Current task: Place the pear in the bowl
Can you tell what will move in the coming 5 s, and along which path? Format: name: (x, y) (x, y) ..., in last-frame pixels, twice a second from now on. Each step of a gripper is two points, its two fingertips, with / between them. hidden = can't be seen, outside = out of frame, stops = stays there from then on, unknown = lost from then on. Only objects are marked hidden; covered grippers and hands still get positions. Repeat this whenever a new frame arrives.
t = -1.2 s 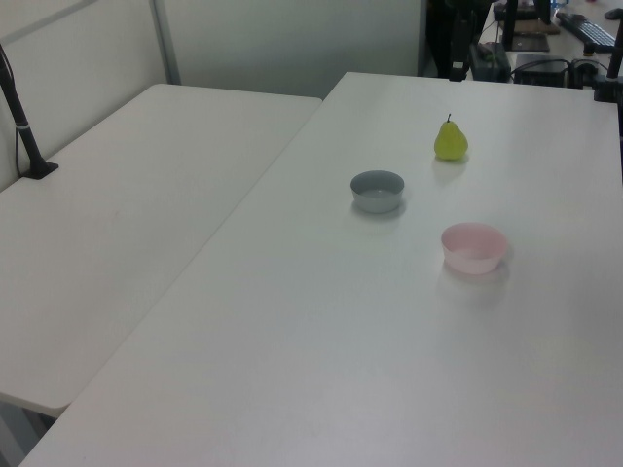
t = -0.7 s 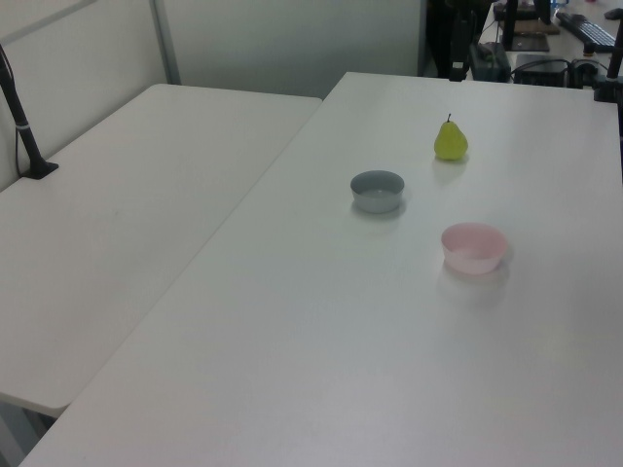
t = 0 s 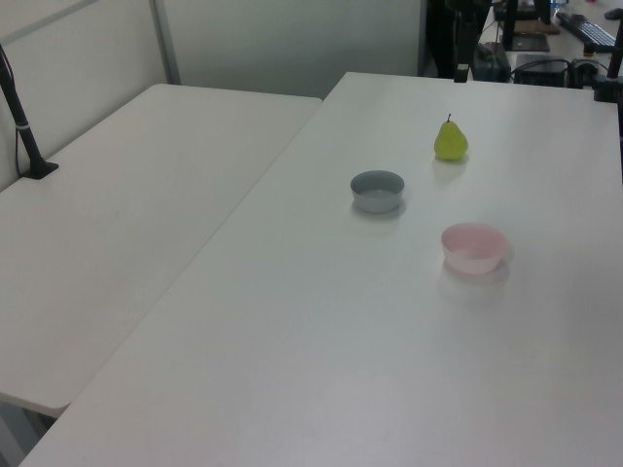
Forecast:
green pear: (451, 142) (451, 142) (451, 142) (451, 142) (451, 142) (451, 142) (450, 143) (449, 139) (458, 108) (477, 66) (488, 50)
gripper: (459, 63)/(460, 82) (471, 35)/(481, 53) (488, 35)/(492, 52) (472, 66)/(469, 82) (457, 100)/(453, 117) (454, 119)/(450, 136) (451, 137)/(448, 148) (449, 138)/(447, 148) (458, 105)/(455, 115) (476, 57)/(475, 66) (489, 37)/(487, 48)

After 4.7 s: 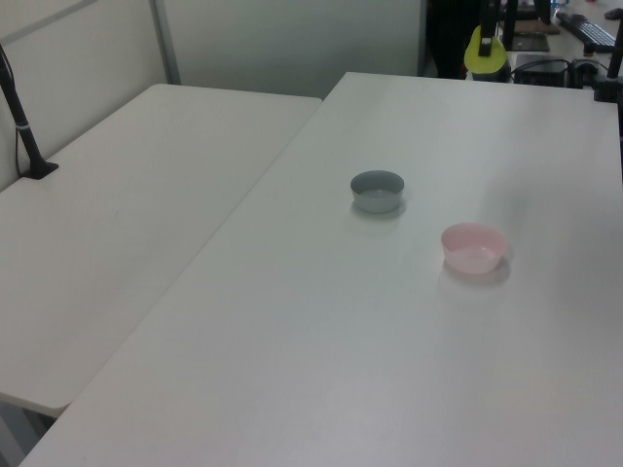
green pear: (485, 52) (490, 50) (486, 81) (479, 147) (477, 201) (476, 230) (481, 240) stops
gripper: (485, 45)/(484, 54) (489, 37)/(487, 47) (490, 69)/(492, 77) (474, 141)/(480, 152) (472, 196)/(479, 210) (470, 219)/(476, 236) (469, 224)/(475, 242) (467, 205)/(473, 229) (469, 128)/(471, 148) (479, 61)/(476, 78) (481, 40)/(475, 56)

